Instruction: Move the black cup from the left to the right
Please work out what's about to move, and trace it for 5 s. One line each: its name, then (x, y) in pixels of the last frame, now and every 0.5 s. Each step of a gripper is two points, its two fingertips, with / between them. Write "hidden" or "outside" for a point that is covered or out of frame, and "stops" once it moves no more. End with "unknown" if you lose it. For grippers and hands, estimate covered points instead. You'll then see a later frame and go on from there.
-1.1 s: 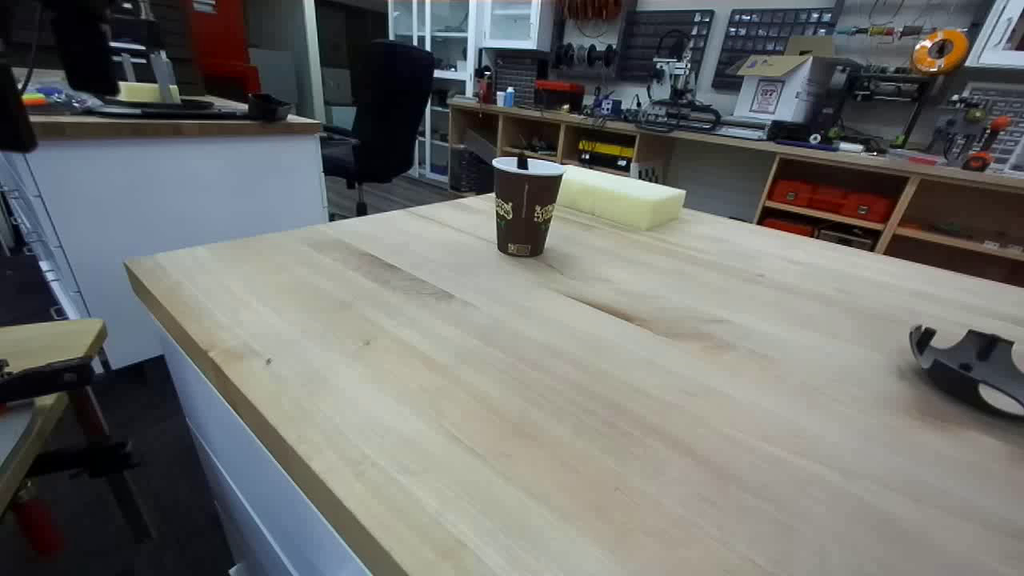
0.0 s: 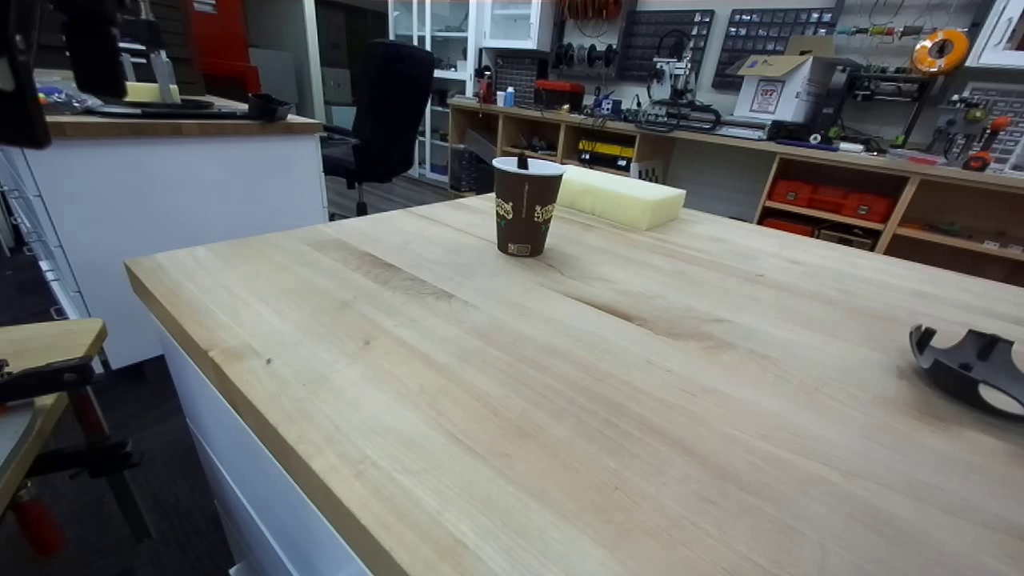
black two-finger gripper: (27, 147)/(104, 96) (206, 141)/(208, 107) (431, 131)/(373, 131) (566, 113)/(482, 115) (603, 123)/(521, 121) (599, 165)/(525, 159) (595, 192)/(531, 186) (576, 197)/(548, 191) (558, 194)/(552, 192) (563, 200)/(556, 199) (567, 207)/(560, 205)

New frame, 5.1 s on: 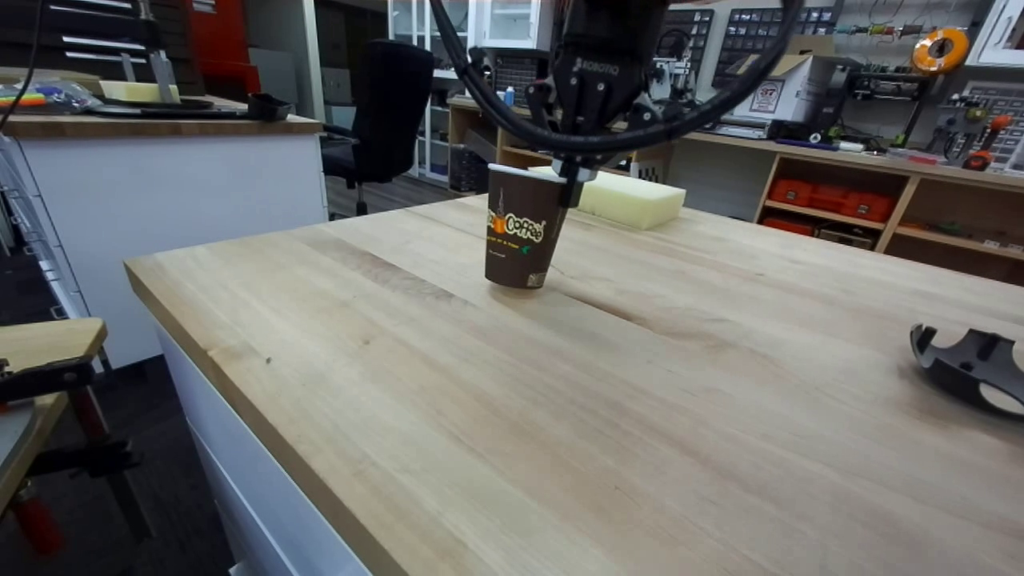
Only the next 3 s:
dark paper coffee cup: (525, 226) (585, 242) (637, 245) (677, 280) (710, 328) (717, 334) (722, 338)
black marker: hidden hidden hidden (674, 255) (694, 299) hidden hidden
black two-finger gripper: (568, 208)/(560, 206) (643, 211)/(634, 210) (709, 199)/(696, 197) (755, 238)/(740, 234) (794, 306)/(776, 299) (797, 326)/(771, 314) (798, 338)/(768, 323)

